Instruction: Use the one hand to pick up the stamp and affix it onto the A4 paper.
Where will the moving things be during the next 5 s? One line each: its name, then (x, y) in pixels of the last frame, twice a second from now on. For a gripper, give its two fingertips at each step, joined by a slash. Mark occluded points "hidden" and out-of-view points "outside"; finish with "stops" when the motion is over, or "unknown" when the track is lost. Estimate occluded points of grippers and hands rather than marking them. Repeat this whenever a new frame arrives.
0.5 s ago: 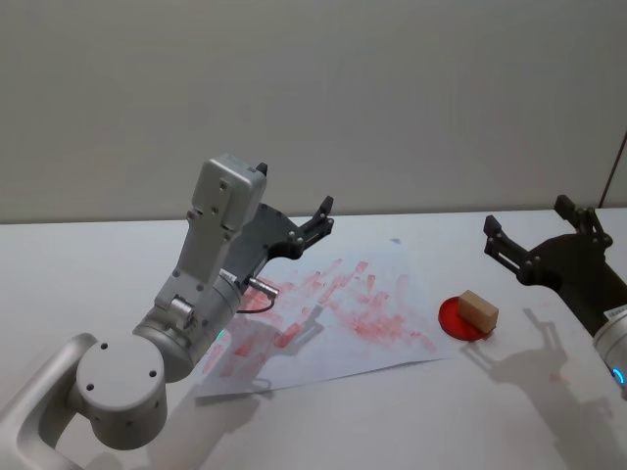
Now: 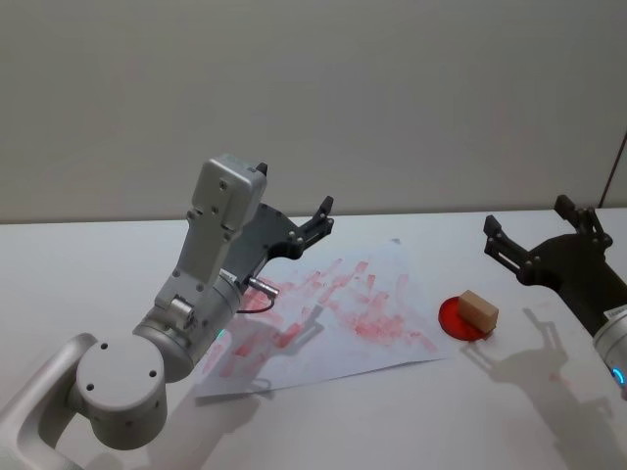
wooden block stamp: (478, 311) (478, 311) (478, 311) (478, 311) (478, 311) (478, 311) (478, 311) (478, 311) (476, 312) (474, 312) (459, 287)
robot's right gripper: (489, 224)/(555, 204) (489, 224)/(555, 204) (489, 224)/(555, 204) (498, 232)/(564, 211) (502, 269)/(564, 248) (474, 297)/(529, 272) (452, 313)/(502, 286) (446, 321)/(493, 294) (453, 316)/(481, 301) (462, 313)/(473, 306) (451, 291)/(462, 284)

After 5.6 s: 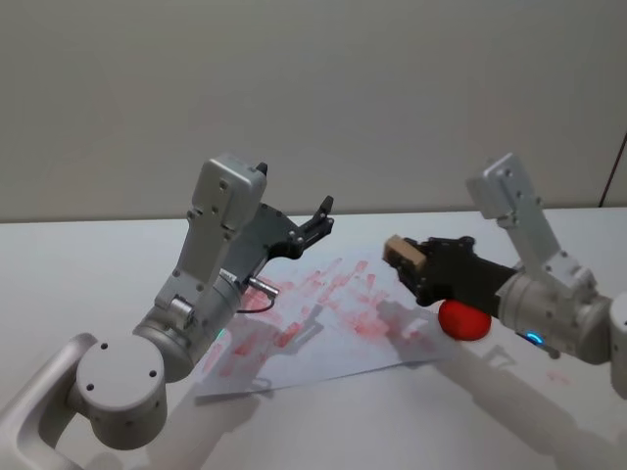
wooden block stamp: (405, 256) (388, 280) (371, 304) (366, 316) (370, 321) (377, 272) (436, 229) (477, 253) (482, 277) (473, 292) (472, 302)
robot's right gripper: (392, 259)/(402, 250) (370, 289)/(379, 280) (357, 310)/(365, 301) (356, 329)/(365, 320) (360, 329)/(368, 320) (368, 272)/(377, 263) (426, 230)/(437, 222) (471, 257)/(483, 251) (473, 280)/(484, 273) (461, 294)/(472, 288) (462, 303)/(473, 297)

